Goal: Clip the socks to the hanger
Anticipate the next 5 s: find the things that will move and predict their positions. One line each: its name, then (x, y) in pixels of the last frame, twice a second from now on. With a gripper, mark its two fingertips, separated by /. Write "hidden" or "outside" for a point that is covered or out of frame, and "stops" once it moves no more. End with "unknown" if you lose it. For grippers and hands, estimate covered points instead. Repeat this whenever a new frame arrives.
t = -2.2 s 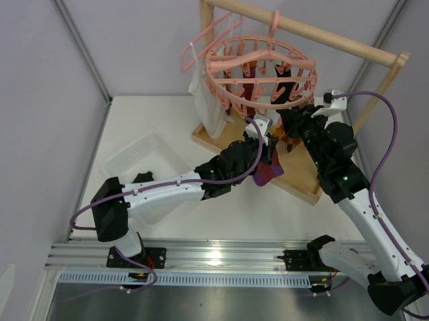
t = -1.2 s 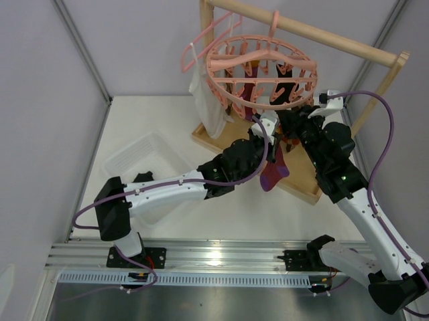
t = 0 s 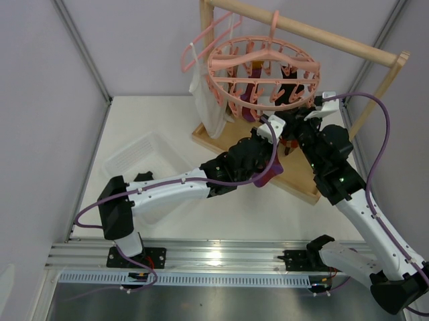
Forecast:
maroon and purple sock: (272, 162) (273, 161) (272, 162) (273, 162) (273, 162) (276, 156) (273, 156) (271, 155) (272, 156) (286, 146) (292, 144)
robot's left gripper: (278, 135)/(278, 135) (277, 135)/(277, 135) (277, 136)/(277, 136) (279, 135)/(279, 135) (279, 136)/(279, 136) (265, 129)/(290, 143) (227, 124)/(251, 136) (199, 100)/(223, 108) (202, 102)/(227, 110) (204, 106)/(227, 115) (207, 93)/(231, 102)
robot's right gripper: (279, 111)/(282, 111) (280, 111)/(283, 111) (281, 112)/(283, 112) (280, 112)/(283, 112) (276, 112)/(294, 112) (280, 114)/(303, 113) (286, 117)/(308, 114) (250, 140)/(263, 130) (260, 139)/(274, 134) (291, 118)/(305, 120) (291, 116)/(305, 119)

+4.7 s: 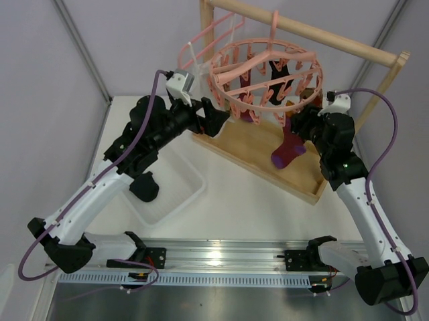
maroon and purple sock: (289, 144) (294, 144) (297, 143) (299, 142) (301, 142) (301, 141) (301, 140) (300, 140) (300, 139) (298, 139) (296, 140)
round pink clip hanger: (266, 76) (267, 75) (269, 74) (272, 73) (275, 71) (275, 71) (275, 71) (274, 71) (274, 71) (270, 72) (267, 73)
robot's left gripper: (204, 103)/(227, 112) (211, 91)/(235, 99) (219, 88)/(243, 96) (226, 92)/(249, 100) (232, 96)/(255, 105) (234, 97)/(256, 106) (234, 97)/(257, 106) (236, 98)/(259, 108) (236, 98)/(258, 107) (227, 97)/(251, 107) (157, 134)/(183, 133)
robot's right gripper: (292, 116)/(306, 119) (290, 117)/(305, 119) (293, 121)/(311, 122) (285, 127)/(302, 122) (270, 128)/(286, 121) (268, 120)/(286, 113) (270, 117)/(288, 110) (269, 116)/(286, 110) (277, 112)/(283, 111) stops

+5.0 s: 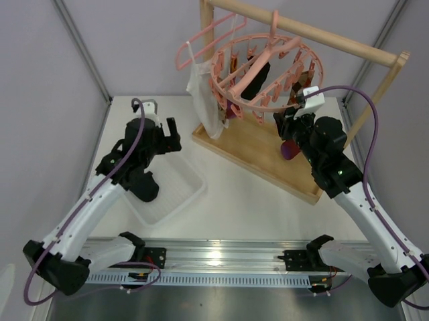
black sock: (144, 187) (144, 187) (149, 185) (156, 175) (161, 169) (162, 169) (162, 169) (161, 171) (159, 159) (157, 158) (153, 164)
robot's left gripper: (153, 139)/(179, 136) (137, 183)/(156, 178) (150, 186)/(156, 184) (151, 159)/(153, 159) (137, 176)/(151, 165) (155, 168)/(169, 162) (163, 172)/(173, 168) (164, 174)/(166, 174) (163, 154)/(163, 154) (162, 163)/(162, 163) (145, 146)/(145, 146)

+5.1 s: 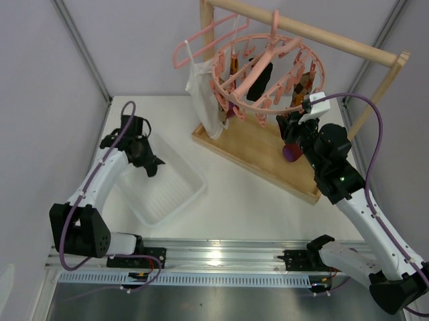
maroon and purple sock: (297, 141) (296, 142) (297, 141) (297, 141) (297, 141) (296, 142) (297, 144) (299, 149) stops
black sock: (151, 165) (163, 187) (162, 187) (162, 187) (162, 187) (179, 165) (232, 155) (259, 150) (262, 146) (263, 145) (266, 148)
robot's left gripper: (151, 163)/(152, 163) (146, 182)/(161, 177) (145, 177)/(155, 171) (146, 173)/(154, 169) (148, 171)/(148, 171) (176, 139)/(176, 139) (236, 146)/(236, 146) (259, 138)/(259, 138) (263, 136)/(263, 136) (265, 135)/(265, 135) (267, 134)/(267, 134)
robot's right gripper: (279, 116)/(284, 115) (279, 116)/(284, 115) (279, 116)/(284, 115) (279, 117)/(283, 115) (278, 117)/(283, 115) (277, 117)/(282, 116) (276, 118)/(281, 117) (273, 120)/(277, 118) stops

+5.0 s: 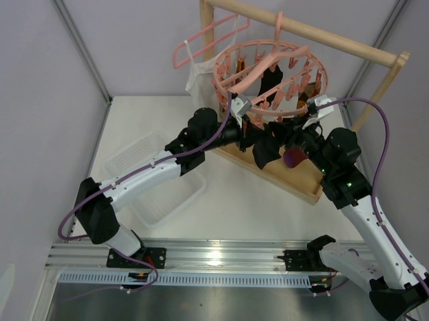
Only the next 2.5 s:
black sock: (267, 148) (266, 150) (267, 145) (271, 140) (266, 149) (268, 140)
robot's left gripper: (267, 134)/(267, 134) (258, 128)/(272, 143) (189, 144)/(210, 154) (122, 174)/(145, 175) (116, 182)/(141, 180) (115, 183)/(140, 180)
robot's right gripper: (270, 122)/(277, 119) (276, 132)/(300, 123) (332, 150)/(365, 149) (353, 176)/(385, 182) stops

